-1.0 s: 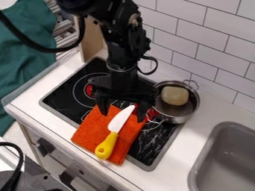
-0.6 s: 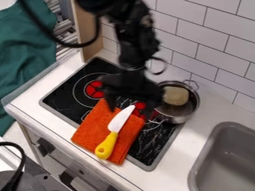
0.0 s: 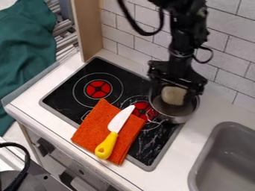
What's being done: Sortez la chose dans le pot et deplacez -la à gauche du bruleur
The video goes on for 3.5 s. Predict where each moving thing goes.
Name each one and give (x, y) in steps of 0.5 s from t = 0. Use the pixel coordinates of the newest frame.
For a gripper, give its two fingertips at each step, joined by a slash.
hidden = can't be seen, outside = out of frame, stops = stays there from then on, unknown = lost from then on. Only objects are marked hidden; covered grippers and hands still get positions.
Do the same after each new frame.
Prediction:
beige potato: (175, 96) (175, 96) (174, 97) (172, 93) (168, 74) (128, 67) (124, 74) (124, 78)
black robot gripper: (154, 97)/(186, 105) (164, 93)/(195, 102) (160, 96)/(189, 105) (159, 96)/(183, 103) (152, 81)/(178, 90) (115, 75)/(140, 80) (110, 80)/(135, 85) (106, 74)/(133, 81)

